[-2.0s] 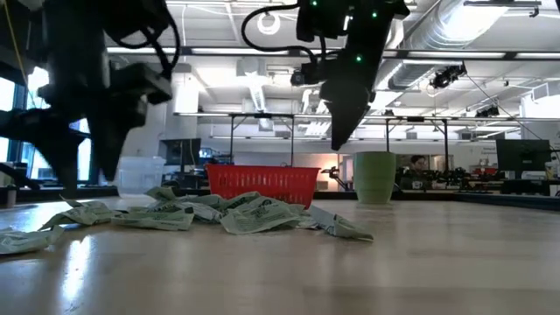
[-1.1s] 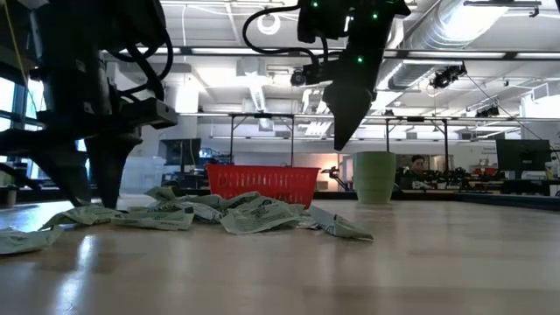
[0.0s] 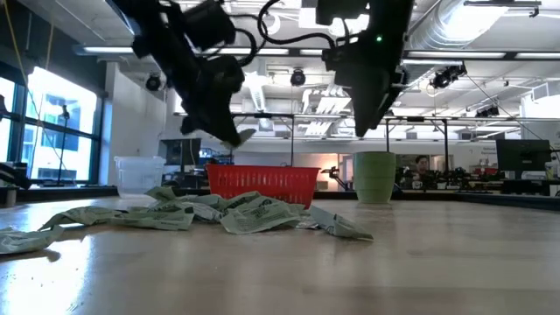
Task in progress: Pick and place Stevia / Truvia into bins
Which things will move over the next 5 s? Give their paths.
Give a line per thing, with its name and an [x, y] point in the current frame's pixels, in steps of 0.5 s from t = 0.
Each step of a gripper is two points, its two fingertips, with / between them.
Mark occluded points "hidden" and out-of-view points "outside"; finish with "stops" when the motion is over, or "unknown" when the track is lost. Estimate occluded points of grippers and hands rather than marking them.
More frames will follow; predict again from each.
green sweetener packet: [339, 225] [339, 225] [339, 225] [339, 225] [340, 225] [345, 226] [383, 225] [311, 120] hidden hidden hidden
robot's left gripper: [238, 146]/[240, 143] [218, 149]/[223, 136] [149, 125]/[149, 111] [99, 134]/[96, 126] [82, 150]/[71, 148] [80, 147]/[67, 145] [93, 144]/[82, 142] [115, 138]/[109, 133] [112, 157]/[117, 146] [144, 183]/[151, 175] [150, 190]/[172, 183]
robot's right gripper: [362, 135]/[373, 128] [372, 133]/[383, 125] [407, 173]/[395, 174] [383, 173]/[375, 181] [319, 184]/[355, 197] [332, 249]/[369, 247] [393, 251]/[395, 251] [302, 128]/[302, 128] [260, 148]/[271, 155] [320, 128]/[326, 128] [339, 129]/[349, 121]

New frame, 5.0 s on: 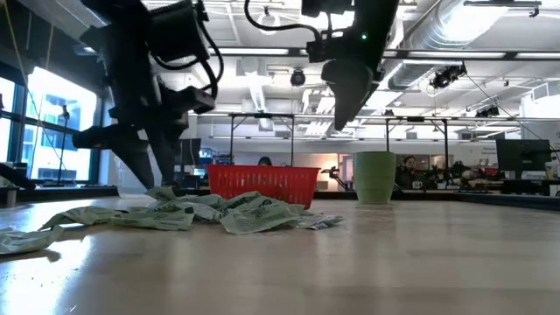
red plastic basket: [263, 187] [263, 187] [263, 187] [263, 187] [263, 187] [263, 187] [263, 187] [270, 187] [280, 187] stops
green sweetener packet: [162, 196] [151, 205] [144, 197] [189, 157] hidden hidden hidden hidden hidden hidden hidden
green sweetener packet: [175, 203] [173, 202] [163, 201] [165, 205] [165, 205] [165, 205] [173, 196] [212, 151] [251, 106] hidden hidden
green sweetener packet: [144, 209] [141, 209] [127, 209] [131, 207] stops
robot's left gripper: [150, 190]/[172, 183] [136, 209]/[158, 207] [140, 203]/[143, 204] [183, 164]/[187, 163] [172, 166]/[175, 165] [169, 195]/[171, 198] [171, 207]/[172, 208] [227, 126]/[227, 125] [279, 130]/[280, 129] [202, 130]/[203, 120] [131, 175]/[143, 178]
robot's right gripper: [339, 129]/[349, 121] [351, 145]/[358, 135] [334, 141]/[347, 134] [346, 114]/[364, 110] [353, 118]/[365, 111] [364, 119]/[374, 109] [361, 118]/[372, 108] [378, 101]/[384, 91] [386, 94]/[393, 85] [393, 90]/[400, 79] [387, 89]/[394, 79]

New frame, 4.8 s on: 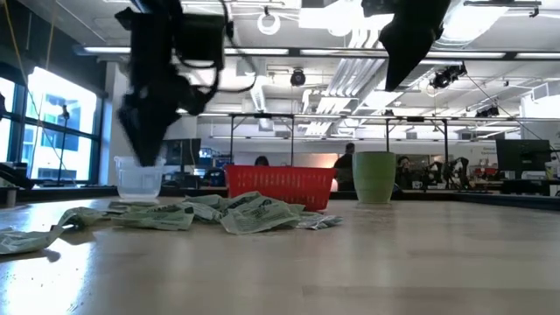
green sweetener packet: [131, 207] [131, 207] [145, 204] [223, 160] [270, 133] hidden hidden hidden hidden hidden hidden
green sweetener packet: [317, 221] [317, 221] [317, 221] [317, 221] [317, 221] [317, 221] [317, 221] [315, 221] [312, 220] [310, 220] [357, 204]
robot's left gripper: [142, 167]/[152, 167] [119, 197]/[133, 201] [142, 202]/[149, 205] [243, 125]/[244, 125] [259, 151]/[268, 145] [180, 109]/[176, 97] [86, 115]/[68, 98] [74, 117]/[50, 103] [94, 114]/[85, 98] [93, 114]/[88, 97] [96, 113]/[91, 97]
robot's right gripper: [389, 90]/[397, 79] [385, 89]/[393, 79] [385, 89]/[394, 80] [385, 89]/[394, 80] [389, 91]/[396, 82] [364, 78]/[363, 92] [341, 129]/[357, 154] [361, 190]/[337, 185] [343, 205]/[307, 206] [339, 233]/[307, 223] [363, 223]/[362, 223]

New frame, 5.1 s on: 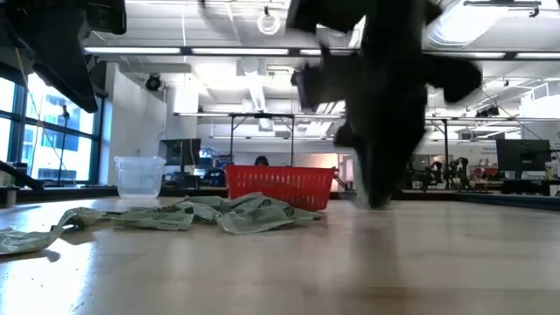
green sweetener packet: [369, 199] [303, 152] hidden hidden hidden hidden hidden hidden hidden hidden hidden
green sweetener packet: [156, 211] [156, 211] [156, 211] [156, 211] [156, 211] [153, 205] [208, 172] [278, 131] hidden hidden hidden
green sweetener packet: [299, 215] [299, 215] [299, 215] [299, 215] [299, 215] [299, 215] [299, 215] [299, 215] [299, 215] [299, 215] [294, 185]
robot's left gripper: [96, 113]/[91, 97] [109, 110]/[107, 96] [91, 139]/[107, 126] [126, 193]/[149, 185] [139, 214]/[161, 210] [149, 209]/[152, 209] [200, 147]/[202, 147] [277, 135]/[281, 131] [226, 103]/[233, 96] [148, 78]/[152, 68] [115, 90]/[118, 79]
robot's right gripper: [371, 202]/[369, 203] [299, 145]/[302, 146] [303, 134]/[312, 136] [349, 142]/[357, 138] [349, 139]/[360, 136] [350, 139]/[361, 136] [360, 137]/[369, 132] [384, 118]/[386, 114] [372, 118]/[370, 116] [309, 181]/[310, 179] [299, 216]/[306, 212]

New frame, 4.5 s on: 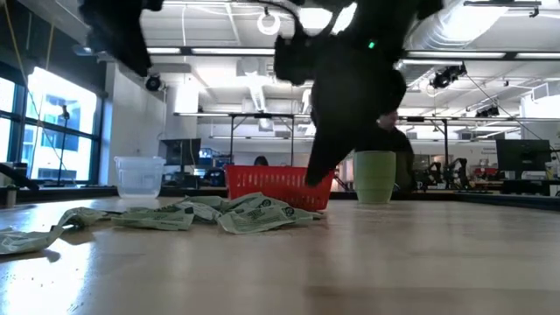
green sweetener packet: [299, 215] [294, 185] [288, 154] [283, 129] hidden hidden hidden hidden hidden hidden hidden
robot's left gripper: [148, 78]/[152, 68] [115, 90]/[118, 79] [122, 88]/[125, 79] [132, 82]/[136, 71] [133, 81]/[138, 70] [136, 80]/[142, 70] [138, 79]/[144, 69] [133, 81]/[138, 70] [151, 142]/[166, 131] [166, 177]/[161, 173] [200, 164]/[179, 171]
robot's right gripper: [309, 181]/[310, 179] [299, 216]/[306, 212] [319, 197]/[320, 197] [286, 140]/[287, 140] [279, 139]/[289, 144] [280, 176]/[280, 176] [268, 180]/[268, 180] [252, 138]/[253, 138] [306, 119]/[322, 126] [352, 105]/[368, 108] [374, 107]/[386, 108]

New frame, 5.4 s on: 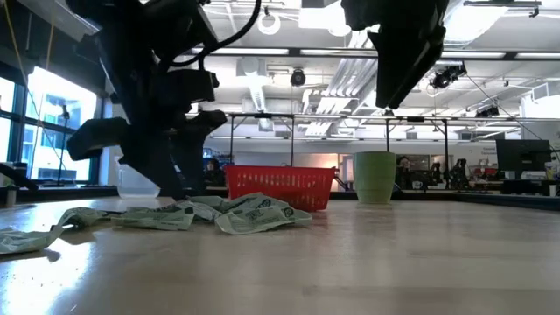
green sweetener packet: [181, 207] [175, 200] [211, 163] [270, 113] hidden hidden hidden hidden hidden hidden hidden
green sweetener packet: [112, 215] [112, 215] [112, 215] [112, 215] [112, 215] [112, 215] [112, 215] [109, 214] [112, 176] [219, 130] [255, 151]
robot's left gripper: [204, 193]/[182, 203] [193, 207]/[179, 213] [211, 156]/[207, 157] [266, 145]/[266, 146] [157, 123]/[157, 112] [96, 181]/[114, 174] [100, 206]/[119, 209] [90, 226]/[102, 229] [109, 193]/[109, 195] [231, 114]/[232, 113] [250, 165]/[258, 160]
robot's right gripper: [381, 106]/[392, 107] [383, 107]/[393, 107] [382, 107]/[391, 105] [395, 121]/[400, 114] [382, 117]/[388, 113] [350, 114]/[362, 117] [351, 112]/[366, 117] [354, 114]/[369, 117] [364, 111]/[384, 117] [435, 102]/[457, 107] [435, 107]/[442, 103]

